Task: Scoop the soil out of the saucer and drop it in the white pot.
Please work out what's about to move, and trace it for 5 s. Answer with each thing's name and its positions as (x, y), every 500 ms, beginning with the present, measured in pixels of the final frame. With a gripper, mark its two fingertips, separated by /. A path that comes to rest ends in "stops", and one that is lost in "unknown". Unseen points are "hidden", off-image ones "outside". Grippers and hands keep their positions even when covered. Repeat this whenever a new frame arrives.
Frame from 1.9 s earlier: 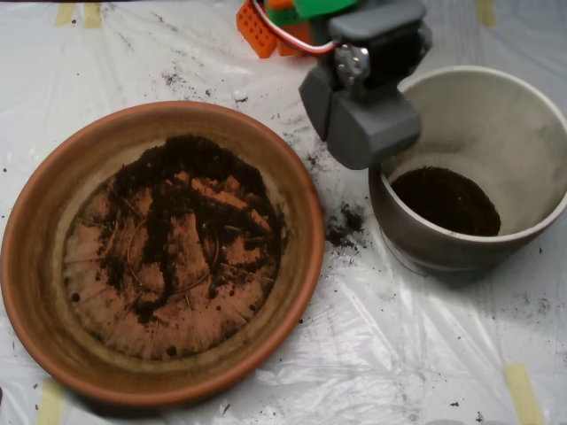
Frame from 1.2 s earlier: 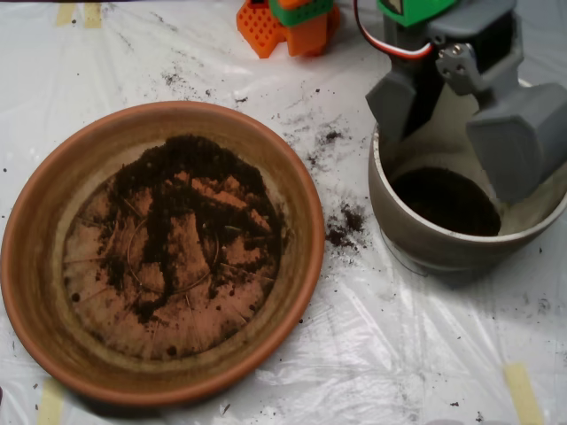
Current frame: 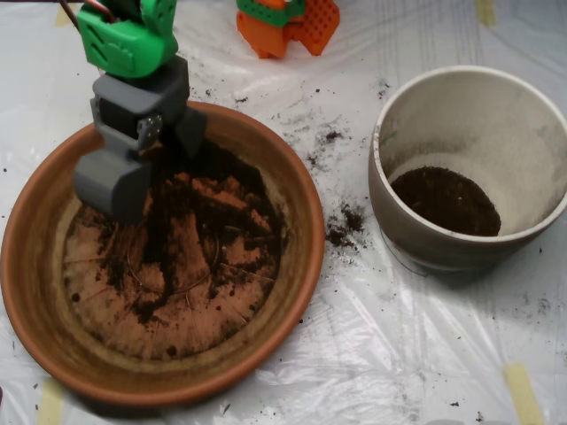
gripper: (159, 167)/(114, 208) (130, 166)/(78, 195) (133, 176)/(88, 211) (140, 169)/(97, 204) (147, 165)/(130, 180) (172, 165)/(171, 166) (189, 175)/(189, 175) (198, 194)/(198, 194) (241, 185)/(241, 185) (337, 145)/(337, 145) (453, 142)/(462, 146)

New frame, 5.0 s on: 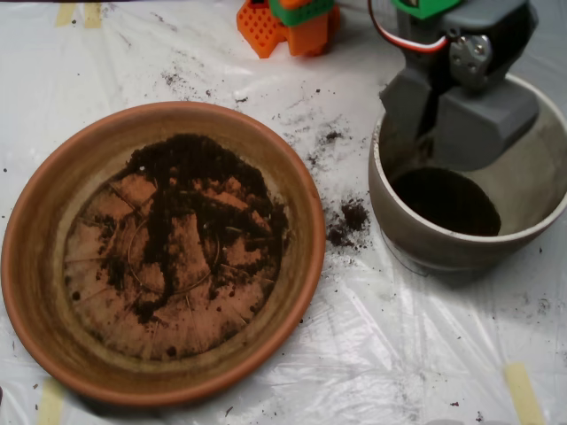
gripper: (453, 142)/(462, 146) (446, 128)/(546, 171) (397, 118)/(473, 169) (238, 161)/(218, 247) (214, 165)/(188, 254) (205, 184)/(176, 276) (192, 197)/(159, 296) (179, 209)/(154, 280) (177, 190)/(159, 233) (183, 184)/(179, 195) (216, 172)/(216, 173)

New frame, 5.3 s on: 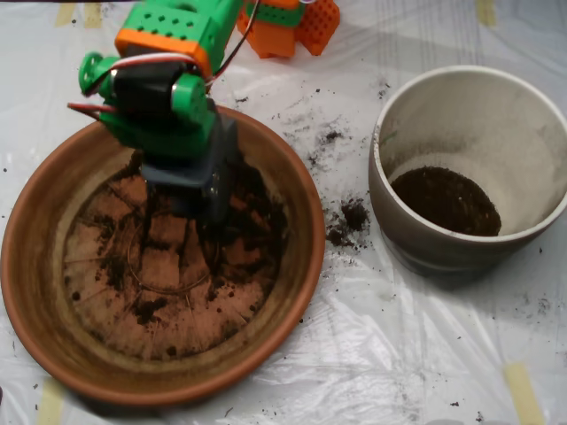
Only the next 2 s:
gripper: (212, 187)/(212, 188) (280, 162)/(280, 163) (433, 127)/(434, 128) (467, 125)/(556, 160) (423, 95)/(495, 114)

